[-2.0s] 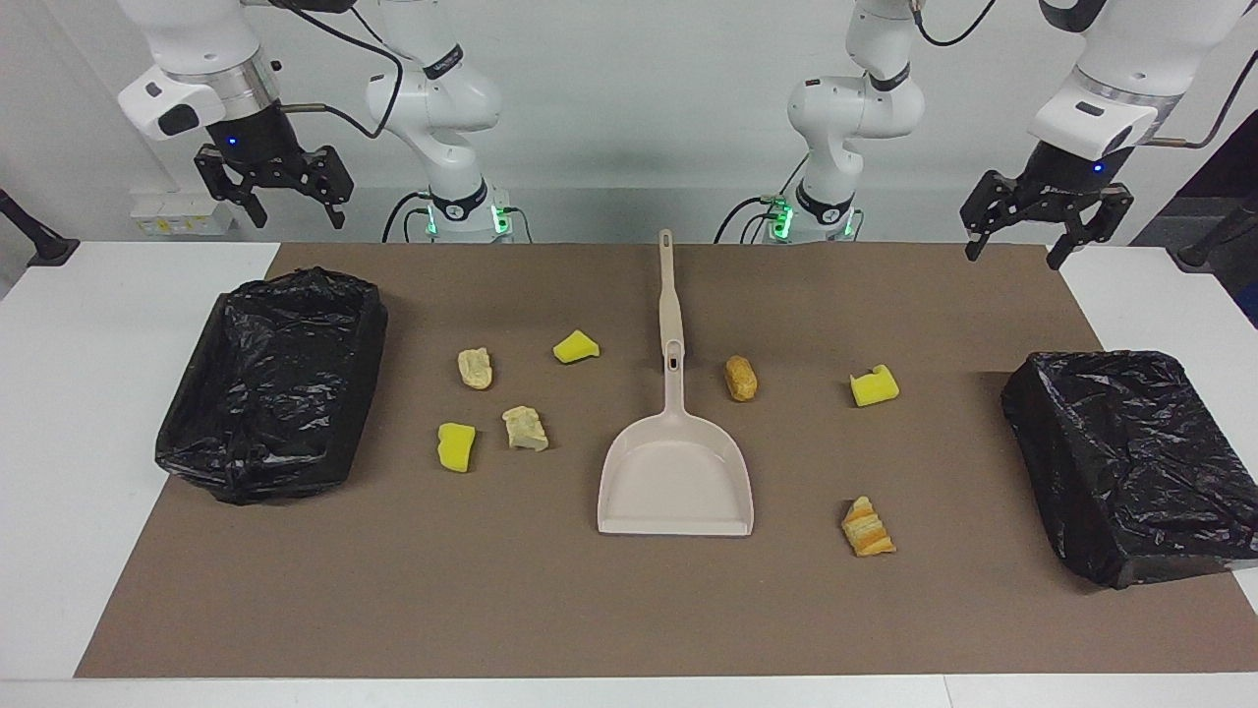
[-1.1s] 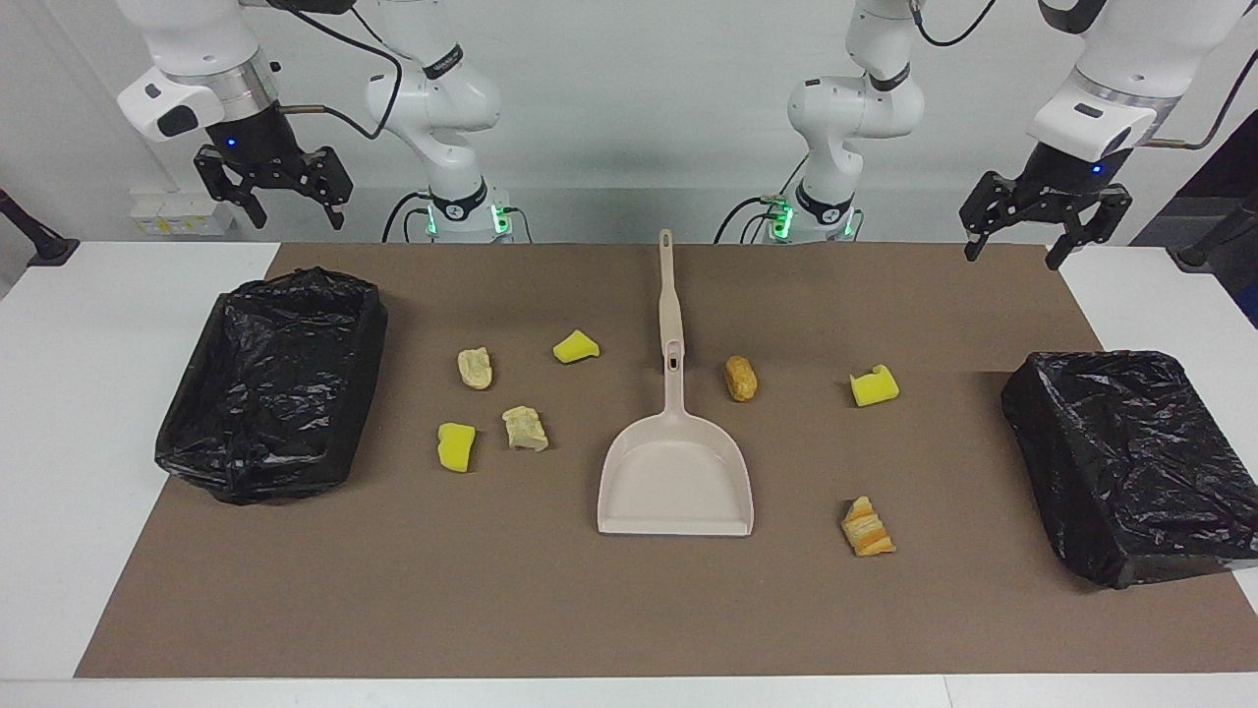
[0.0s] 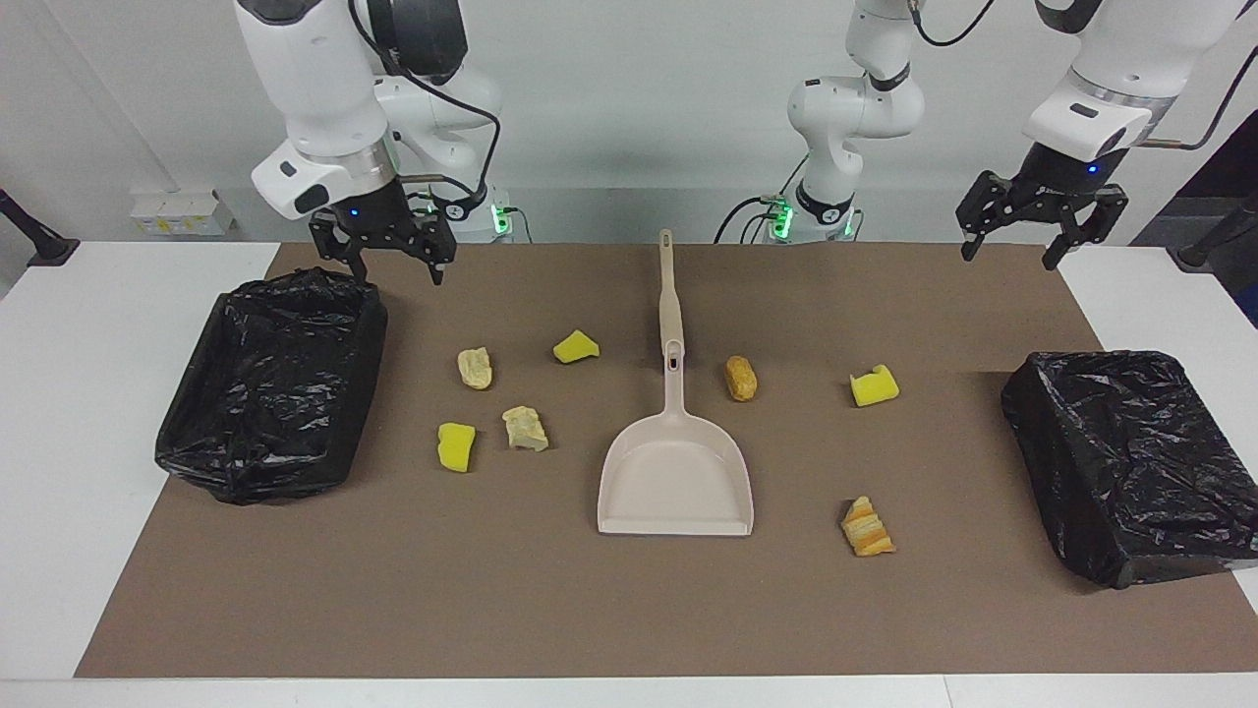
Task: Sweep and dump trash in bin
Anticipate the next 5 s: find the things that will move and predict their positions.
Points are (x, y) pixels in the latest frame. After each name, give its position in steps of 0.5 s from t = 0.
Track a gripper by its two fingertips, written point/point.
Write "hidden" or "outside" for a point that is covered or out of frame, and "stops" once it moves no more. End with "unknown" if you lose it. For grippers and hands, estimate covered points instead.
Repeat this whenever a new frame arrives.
beige dustpan: (674, 468) (674, 468) (674, 468) (674, 468) (674, 468) (674, 468) (659, 463) (637, 449) (616, 441) (610, 431) (604, 425)
beige hand brush: (670, 303) (670, 303) (670, 303) hidden hidden hidden hidden (670, 309) (670, 309) (666, 314) (713, 339)
robot's left gripper: (970, 256)/(1046, 264) (956, 257)/(1031, 266) (906, 264)/(977, 277) (840, 237)/(902, 253) (777, 221)/(833, 235) (746, 215)/(798, 230) (695, 216)/(744, 230) (652, 265)/(697, 275) (656, 273)/(692, 280) (668, 276)/(680, 279) (714, 292)/(728, 295)
robot's right gripper: (420, 315)/(487, 319) (536, 361)/(596, 367) (604, 375)/(661, 379) (627, 390)/(683, 395) (640, 378)/(692, 381) (651, 381)/(676, 382) (640, 376)/(659, 376) (582, 359)/(601, 353) (542, 358)/(560, 348) (524, 367)/(539, 354) (515, 372)/(527, 357)

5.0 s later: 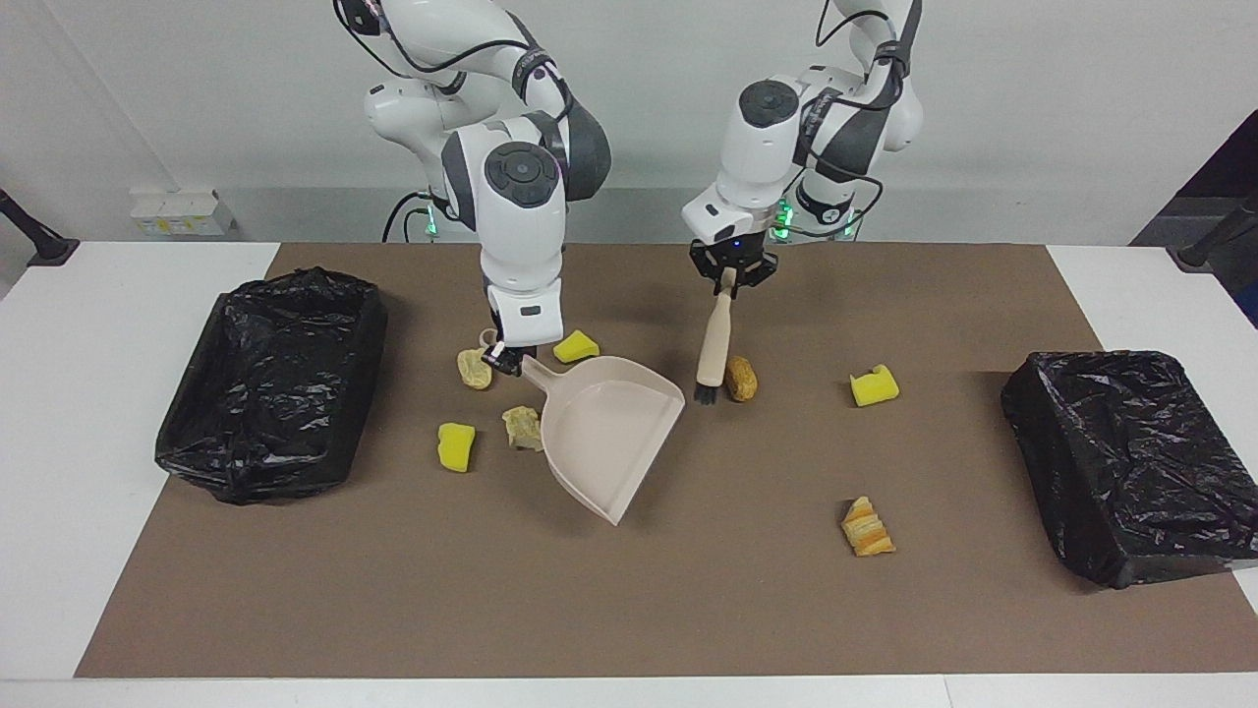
beige dustpan: (603, 425) (619, 410) (638, 386) (633, 377) (635, 376) stops
beige hand brush: (715, 340) (840, 421) (922, 513) (952, 577) (939, 569) (867, 479) (835, 388) (892, 344) (924, 335) (913, 342) (824, 352)
striped croissant piece: (867, 527) (867, 527) (867, 527) (867, 527) (867, 527) (817, 471) (770, 405) (767, 397) stops
yellow sponge piece: (875, 385) (875, 385) (875, 385) (875, 385) (875, 385) (875, 385) (875, 385) (875, 385) (875, 385) (867, 386) (800, 386)
robot's left gripper: (719, 294)/(733, 297) (852, 360)/(868, 366) (940, 453)/(959, 461) (983, 521)/(1000, 532) (946, 492)/(960, 504) (884, 399)/(894, 411) (858, 340)/(870, 349) (897, 289)/(913, 292) (909, 283)/(924, 281) (892, 298)/(906, 295) (809, 306)/(822, 304)
robot's right gripper: (515, 372)/(527, 357) (532, 362)/(544, 347) (559, 349)/(566, 334) (560, 360)/(563, 345) (561, 360)/(563, 344) stops

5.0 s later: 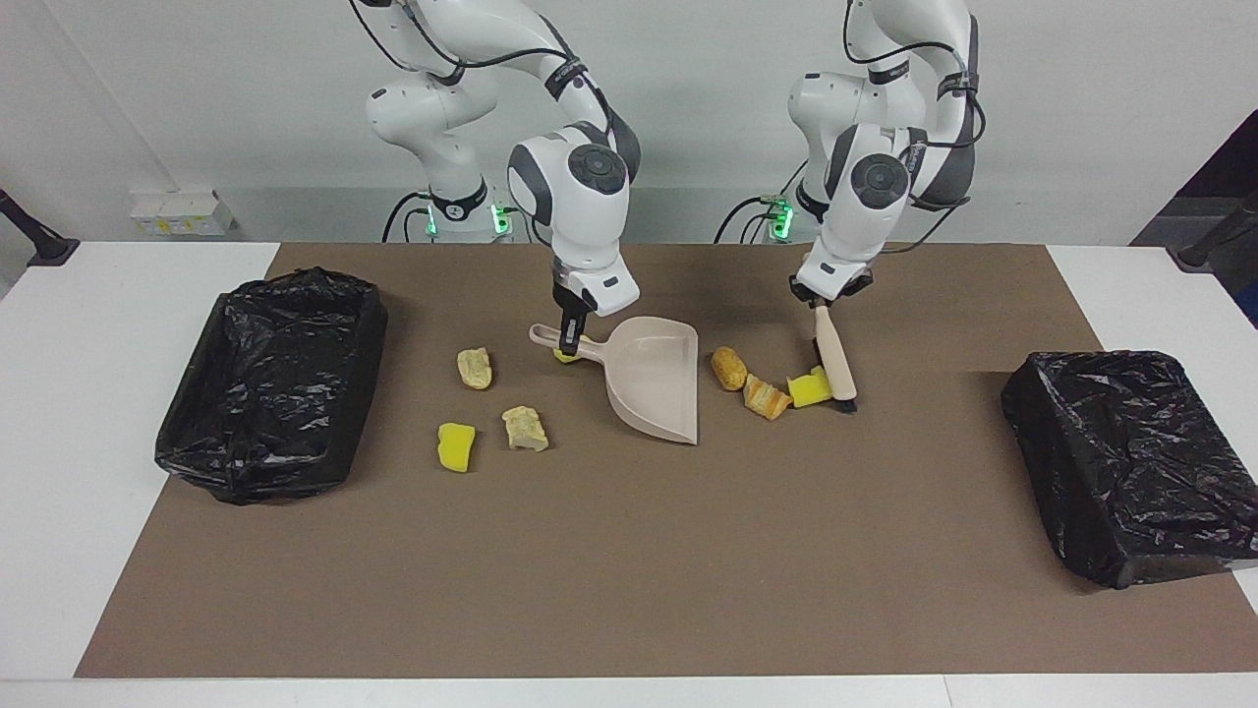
beige dustpan: (643, 374) (643, 374) (643, 374) (643, 374) (643, 374) (638, 372) (625, 367) (536, 347) (413, 333) (241, 329) (220, 328)
beige hand brush: (831, 352) (752, 348) (676, 342) (694, 329) (713, 326) (768, 330) (811, 329) (828, 317) (827, 310) (799, 306) (745, 299)
golden brown bread roll: (729, 368) (680, 354) (644, 348) (639, 350) (637, 350) (632, 348) (621, 341) (535, 320) (420, 305) (281, 310) (324, 336)
striped croissant piece: (767, 397) (697, 400) (645, 394) (645, 395) (645, 395) (640, 394) (627, 389) (535, 369) (411, 356) (259, 358) (298, 384)
yellow sponge piece: (810, 387) (711, 371) (630, 353) (628, 359) (627, 362) (622, 359) (609, 352) (513, 329) (388, 312) (236, 311) (280, 333)
robot's left gripper: (816, 306)/(829, 305) (735, 313)/(748, 311) (663, 298)/(676, 299) (674, 286)/(687, 286) (710, 282)/(724, 282) (762, 280)/(777, 279) (798, 273)/(813, 272) (809, 264)/(823, 262) (808, 254)/(822, 253) (795, 266)/(808, 266) (716, 257)/(729, 258)
robot's right gripper: (569, 354)/(572, 339) (569, 354)/(572, 339) (568, 354)/(571, 340) (568, 354)/(571, 340) (567, 354)/(571, 340) (566, 353)/(569, 339) (527, 337)/(532, 322) (404, 310)/(412, 294) (240, 295)/(249, 278) (119, 277)/(132, 261) (110, 280)/(121, 263)

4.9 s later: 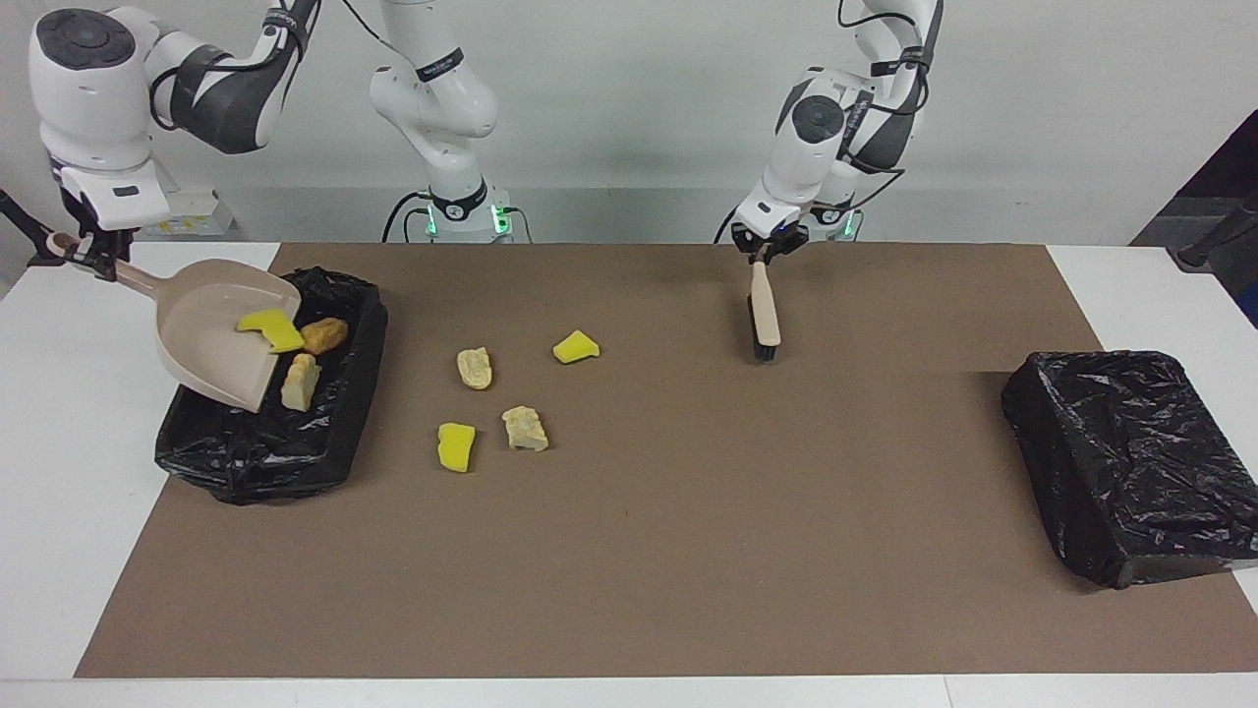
beige dustpan: (216, 326) (231, 333) (211, 310) (250, 303) (369, 352) (519, 418) (624, 435) (689, 436) (696, 442) stops
beige hand brush: (763, 303) (692, 286) (667, 275) (664, 270) (664, 268) (664, 267) hidden hidden hidden (664, 267) (664, 267)
yellow sponge piece: (271, 328) (307, 349) (319, 354) stops
robot's left gripper: (741, 261)/(754, 261) (660, 246)/(673, 247) (649, 239)/(661, 239) (646, 245)/(675, 245) (685, 273)/(735, 274) (814, 302)/(872, 307) (942, 288)/(1012, 293) (976, 275)/(1051, 280) (975, 274)/(1050, 281) (971, 268)/(1044, 276) (966, 261)/(1040, 270)
robot's right gripper: (106, 277)/(117, 261) (127, 286)/(137, 269) (96, 255)/(110, 239) (142, 234)/(160, 220) (318, 279)/(340, 268) (471, 326)/(493, 319) (610, 350)/(630, 347) (671, 350)/(690, 348) (670, 360)/(693, 359) (651, 352)/(705, 348) (605, 271)/(662, 270)

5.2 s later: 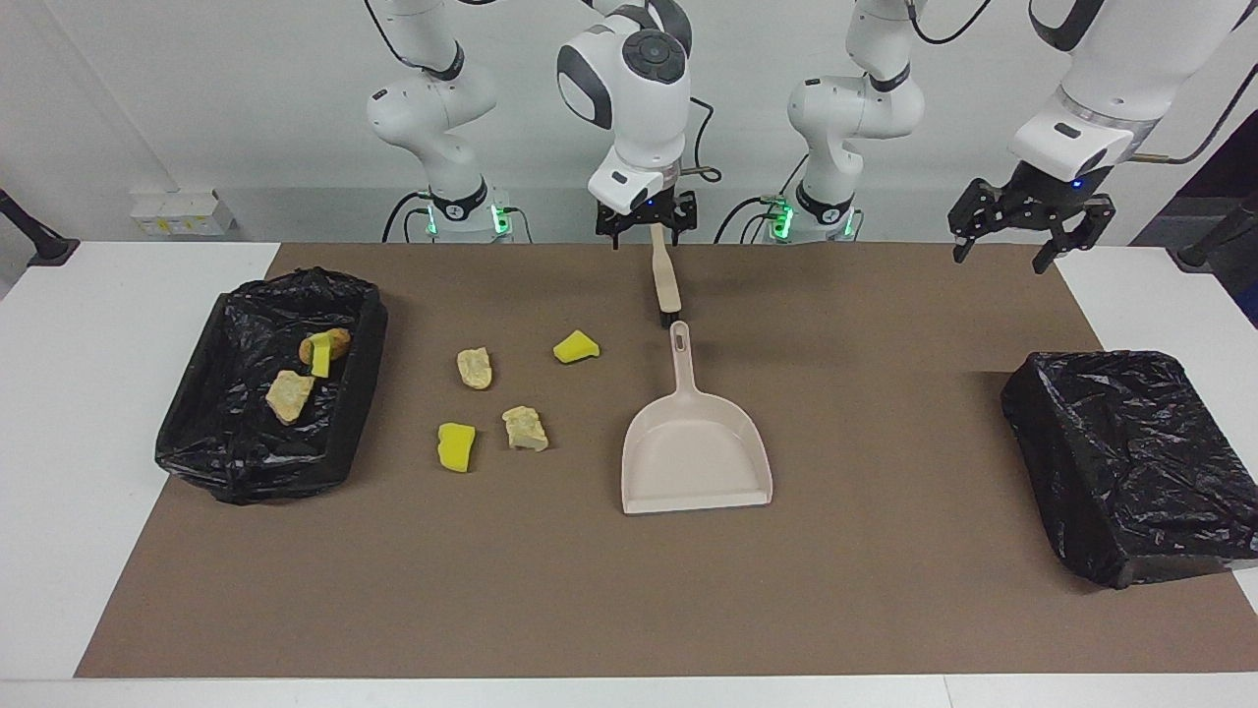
beige dustpan: (696, 444) (696, 444) (696, 444) (696, 444) (696, 444) (696, 444) (696, 444) (691, 448) (705, 447) (723, 428) (723, 405)
beige hand brush: (664, 267) (664, 267) (664, 267) (664, 267) (666, 266) (613, 272) (545, 280) (459, 343) (413, 397) (447, 408) (516, 389)
yellow sponge piece: (456, 446) (456, 446) (456, 446) (456, 446) (456, 446) (456, 446) (456, 446) (456, 446) (456, 446) (486, 435) (544, 415)
pale bread chunk: (525, 429) (525, 429) (525, 429) (525, 429) (525, 429) (525, 429) (525, 429) (525, 429) (525, 429) (537, 427) (567, 424)
robot's left gripper: (962, 258)/(1036, 267) (962, 257)/(1036, 266) (899, 284)/(971, 293) (778, 327)/(841, 335) (718, 359)/(775, 365) (664, 367)/(717, 372) (662, 366)/(706, 369) (682, 371)/(700, 374) (732, 372)/(749, 378) (787, 368)/(800, 380) (788, 350)/(796, 363)
robot's right gripper: (615, 248)/(670, 245) (632, 218)/(678, 212) (631, 221)/(673, 214) (639, 224)/(660, 221) (647, 221)/(659, 219) (604, 197)/(617, 197) (532, 227)/(547, 229) (450, 287)/(465, 288) (392, 340)/(409, 338) (419, 350)/(434, 348) (517, 321)/(531, 320)

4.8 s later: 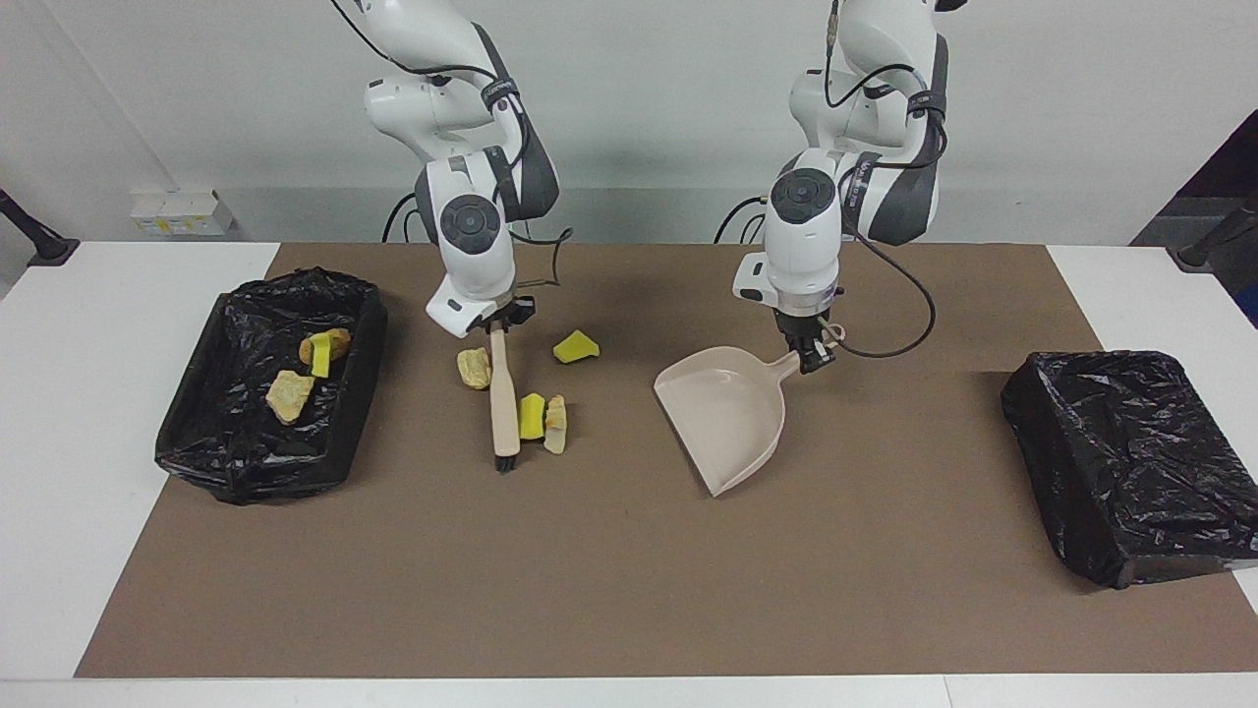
beige dustpan: (727, 409) (715, 398) (710, 393) (714, 392) (722, 377) (732, 352) (737, 339) (737, 337) (728, 335) (712, 331) (706, 332)
beige hand brush: (501, 395) (539, 379) (598, 354) (636, 325) (581, 309) (497, 308) (454, 313) (457, 310) (504, 301) (568, 294) (632, 290)
yellow sponge piece: (531, 417) (564, 413) (627, 389) (679, 368) (696, 352) (705, 329) (710, 317) (710, 315) (700, 315) (681, 312) (673, 311)
yellow sponge piece: (576, 348) (576, 348) (583, 342) (590, 336) (590, 336) (590, 336) (590, 336) (590, 336) (590, 336) (604, 338) (656, 342)
pale bread chunk: (554, 425) (588, 422) (654, 411) (693, 405) (693, 393) (702, 370) (708, 357) (712, 355) (703, 353) (686, 349) (681, 350)
small oval bread piece: (474, 368) (474, 368) (474, 368) (474, 368) (474, 368) (474, 368) (474, 368) (486, 368) (503, 366) stops
robot's left gripper: (796, 358)/(806, 371) (781, 349)/(789, 363) (779, 352)/(787, 366) (782, 357)/(788, 371) (792, 354)/(797, 368) (804, 317)/(809, 331) (806, 304)/(812, 317) (806, 304)/(812, 317) (784, 298)/(790, 310) (770, 293)/(777, 306) (764, 295)/(771, 308)
robot's right gripper: (489, 330)/(504, 329) (538, 312)/(551, 313) (579, 300)/(592, 299) (622, 275)/(635, 271) (567, 236)/(581, 234) (471, 241)/(485, 243) (429, 249)/(444, 250) (455, 248)/(469, 247) (531, 236)/(544, 235) (585, 236)/(597, 234) (637, 228)/(648, 226)

